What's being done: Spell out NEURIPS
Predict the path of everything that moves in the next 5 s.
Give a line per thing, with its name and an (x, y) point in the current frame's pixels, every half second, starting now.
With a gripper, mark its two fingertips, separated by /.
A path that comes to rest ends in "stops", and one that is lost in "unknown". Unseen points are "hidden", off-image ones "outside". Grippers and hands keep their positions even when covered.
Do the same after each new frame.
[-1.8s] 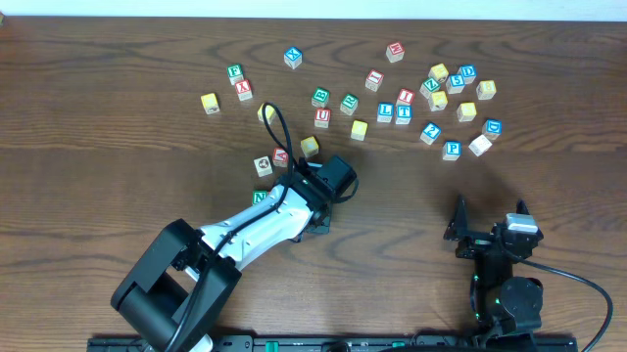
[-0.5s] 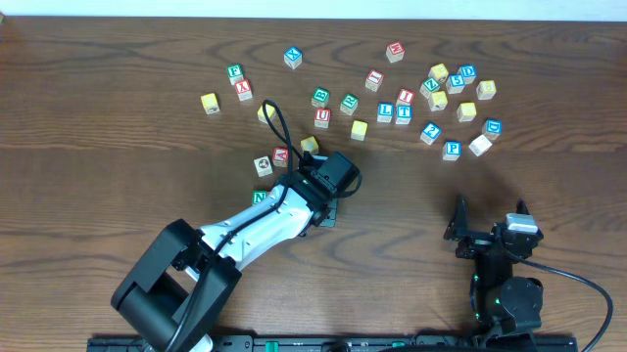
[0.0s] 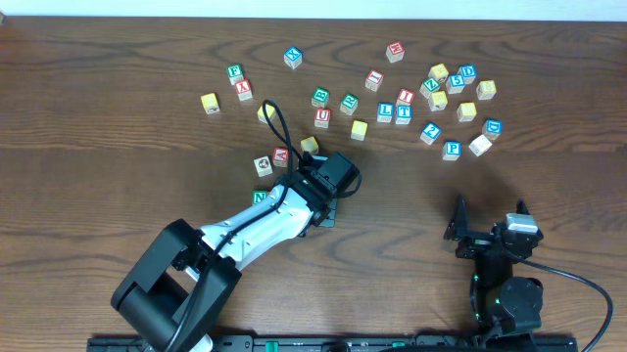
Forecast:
left gripper: (282, 200)/(298, 201) (282, 200)/(298, 201) (283, 196)/(307, 198) (288, 190)/(314, 193) (287, 180)/(314, 183) (289, 165)/(317, 169) (313, 133)/(342, 135) (344, 109)/(369, 106) (347, 102)/(371, 100) (342, 104)/(365, 103) (338, 105)/(360, 106)

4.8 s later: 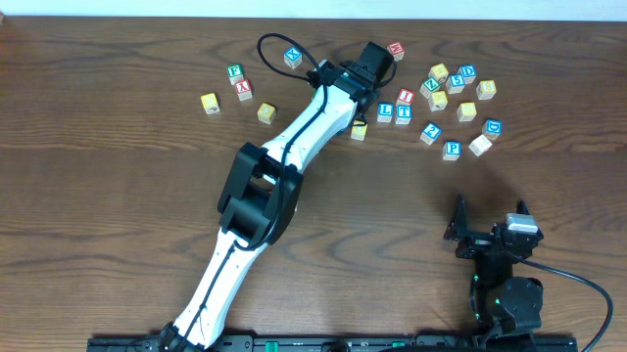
left gripper: (339, 106)/(361, 106) (337, 105)/(359, 107) (336, 104)/(357, 108) (335, 104)/(357, 108) (337, 101)/(358, 105) (339, 100)/(360, 104) (337, 104)/(359, 109) (335, 107)/(356, 113) (333, 102)/(354, 110) (331, 90)/(353, 98) (334, 89)/(357, 96)

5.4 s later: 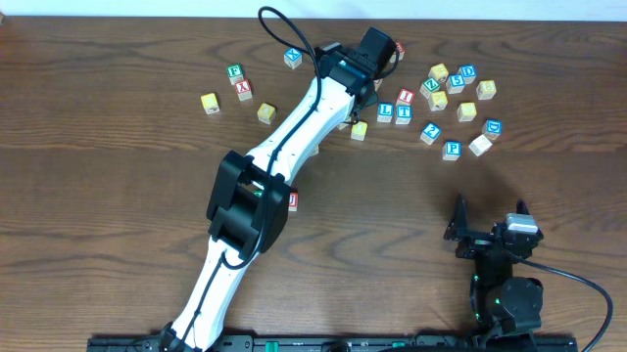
left gripper: (336, 99)/(358, 105) (335, 103)/(357, 110) (335, 106)/(356, 113) (334, 111)/(355, 118) (335, 114)/(354, 121) (336, 114)/(352, 121) (337, 114)/(351, 121) (322, 145)/(338, 153) (307, 175)/(326, 184) (292, 205)/(313, 215) (307, 204)/(325, 211)

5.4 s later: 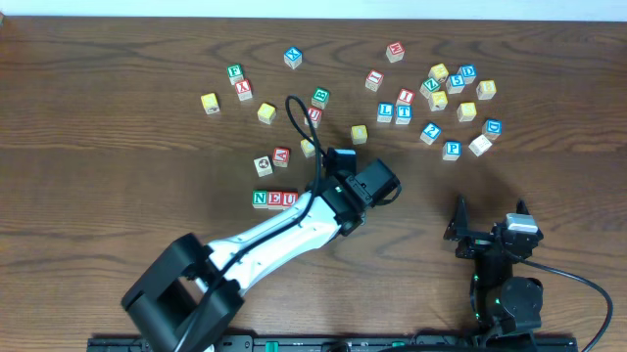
left gripper: (318, 203)/(334, 208) (314, 203)/(330, 206) (306, 201)/(322, 202) (298, 199)/(314, 200) (297, 199)/(312, 200) (297, 199)/(312, 200) (301, 201)/(317, 202) (303, 202)/(318, 203) (303, 204)/(318, 205) (299, 203)/(321, 205) (298, 199)/(323, 201)

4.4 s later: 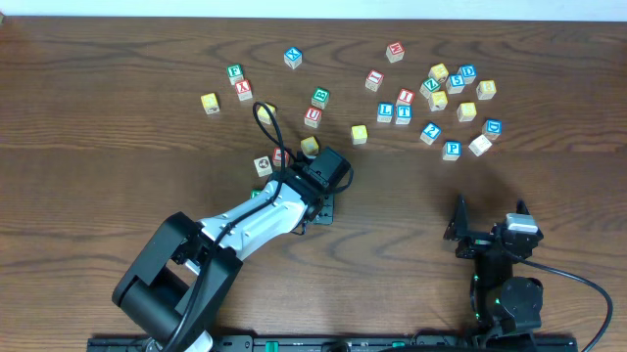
left gripper: (300, 203)/(320, 205) (298, 200)/(322, 202) (297, 198)/(324, 200) (296, 198)/(325, 200) (298, 198)/(326, 200) (300, 198)/(328, 200) (268, 178)/(285, 191) (226, 157)/(229, 184) (211, 164)/(213, 191) (197, 171)/(198, 198) (195, 171)/(196, 198)
right gripper: (460, 196)/(521, 200) (460, 196)/(521, 200) (460, 196)/(521, 200) (460, 196)/(521, 200) (460, 196)/(521, 200) (460, 196)/(521, 200) (460, 196)/(521, 200) (461, 195)/(521, 200) (461, 195)/(522, 200) (461, 195)/(522, 200) (435, 154)/(470, 172)

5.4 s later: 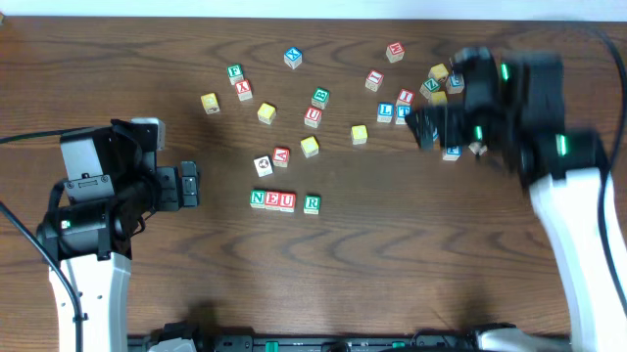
right gripper: (411, 115)/(419, 147) (388, 65)/(398, 90) (372, 71)/(386, 91) (361, 78)/(377, 95) (356, 82)/(371, 99) (354, 78)/(369, 96) (358, 76)/(372, 95) (362, 75)/(375, 93) (365, 76)/(376, 92) stops

